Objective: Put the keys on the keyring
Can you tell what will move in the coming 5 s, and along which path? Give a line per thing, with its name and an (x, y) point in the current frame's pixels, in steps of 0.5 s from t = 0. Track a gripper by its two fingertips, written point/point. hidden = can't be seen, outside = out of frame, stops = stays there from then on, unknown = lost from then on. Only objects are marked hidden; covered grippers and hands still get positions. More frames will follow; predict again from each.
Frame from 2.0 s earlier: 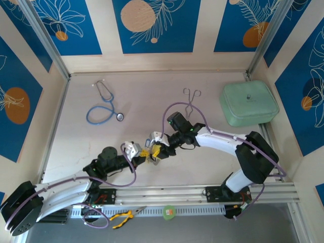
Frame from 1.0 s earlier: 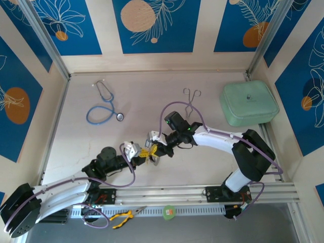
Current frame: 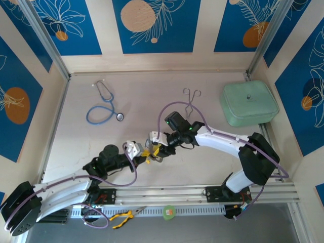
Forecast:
robot's right gripper: (155, 154)/(155, 150) (156, 158)/(156, 153) (153, 159)/(152, 154) (149, 160)/(149, 156) (153, 153)/(153, 149) (152, 154)/(152, 153) (150, 155)/(150, 155) (150, 157)/(150, 156) (150, 158)/(150, 156) (154, 163)/(154, 158) (156, 163)/(156, 157)

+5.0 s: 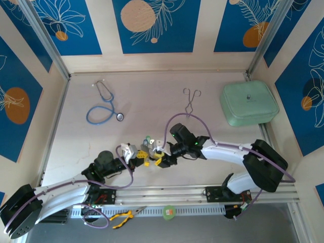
large metal keyring with yellow grip: (150, 153) (149, 153) (148, 153) (149, 154) (150, 156) (145, 155) (147, 146) (142, 136) (145, 137) (156, 144) (156, 144)
key with blue tag: (147, 142) (146, 143) (146, 144) (147, 149) (149, 158) (131, 158) (129, 158) stops
key with green tag: (149, 139) (148, 139) (148, 139) (149, 144) (152, 151) (156, 156) (147, 156) (132, 135) (135, 124) (146, 132) (146, 132)
key with black tag: (152, 159) (151, 160) (150, 160) (151, 160) (153, 158) (156, 153) (148, 139) (149, 131) (161, 143) (175, 156) (176, 156)
robot's left gripper: (147, 154)/(147, 155) (147, 154)/(147, 155) (147, 155)/(147, 155) (147, 155)/(147, 155) (147, 154)/(147, 155) (143, 147)/(149, 158) (113, 124)/(131, 129) (95, 128)/(114, 125) (101, 129)/(121, 128) (107, 127)/(127, 127) (117, 126)/(136, 128)
robot's right gripper: (156, 163)/(155, 157) (157, 159)/(157, 153) (153, 160)/(154, 154) (152, 158)/(152, 157) (154, 155)/(154, 155) (157, 151)/(157, 151) (150, 138)/(150, 138) (141, 121)/(141, 121) (170, 145)/(170, 145) (181, 156)/(183, 149) (161, 123)/(165, 123)

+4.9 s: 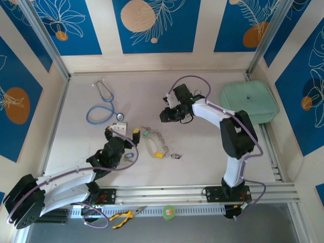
key with green tag: (146, 132) (146, 132) (146, 132) (146, 132) (146, 132) (159, 141) (164, 149) (157, 153) (156, 155) stops
key with black tag: (176, 156) (176, 156) (176, 156) (176, 156) (175, 156) (173, 153) (167, 153) (158, 155) (156, 154) stops
robot's left gripper: (116, 126)/(135, 129) (118, 127)/(137, 129) (118, 127)/(137, 129) (117, 127)/(136, 129) (115, 126)/(134, 129) (128, 122)/(137, 127) (145, 129)/(147, 134) (150, 140)/(151, 144) (151, 143)/(152, 146) (152, 146)/(152, 147) (153, 149)/(153, 149)
robot's right gripper: (161, 121)/(164, 120) (155, 126)/(159, 127) (156, 130)/(158, 130) (156, 131)/(157, 131) (155, 130)/(155, 130) (152, 127)/(152, 127) (153, 135)/(153, 135) (155, 142)/(155, 142) (153, 144)/(153, 144) (153, 145)/(152, 143) (157, 149)/(156, 145)

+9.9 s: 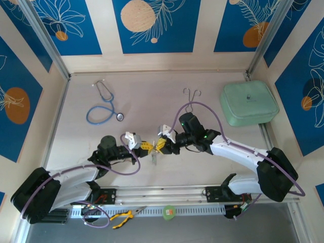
robot's right gripper: (157, 149)/(157, 145) (155, 150)/(155, 149) (154, 148)/(154, 148) (155, 151)/(155, 151) (157, 150)/(156, 147) (158, 151)/(157, 147) (155, 150)/(155, 149) (154, 150)/(154, 148) (154, 150)/(153, 150) (155, 151)/(155, 149) (167, 133)/(169, 130)

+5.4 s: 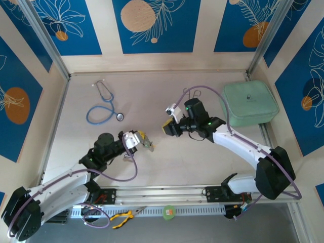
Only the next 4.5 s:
large metal keyring with yellow grip: (146, 142) (137, 131) (133, 127) (132, 127) (133, 128) (135, 129) (136, 130) (137, 131) (138, 131) (141, 132)
key with blue tag: (129, 157) (129, 157) (129, 158) (130, 159) (145, 160) (155, 160) (155, 161) (155, 161) (159, 155) (166, 151)
key with green tag: (149, 145) (140, 129) (136, 126) (135, 126) (136, 127) (138, 128) (139, 129) (140, 130) (142, 131) (144, 133)
key with black tag: (150, 147) (140, 131) (136, 128) (136, 127) (137, 129) (138, 130) (139, 131) (140, 132) (142, 133) (144, 135)
robot's left gripper: (143, 134)/(143, 134) (131, 122)/(132, 122) (126, 118)/(126, 118) (125, 118)/(126, 118) (127, 120)/(128, 120) (131, 121)/(131, 121) (131, 121)/(131, 121) (132, 121)/(132, 121) (132, 121)/(132, 121) (137, 124)/(137, 124)
robot's right gripper: (163, 128)/(165, 125) (143, 161)/(143, 156) (130, 160)/(130, 154) (125, 158)/(125, 153) (149, 157)/(149, 155) (152, 156)/(155, 152) (149, 157)/(152, 152) (150, 157)/(153, 153) (153, 154)/(153, 154) (169, 148)/(170, 148)

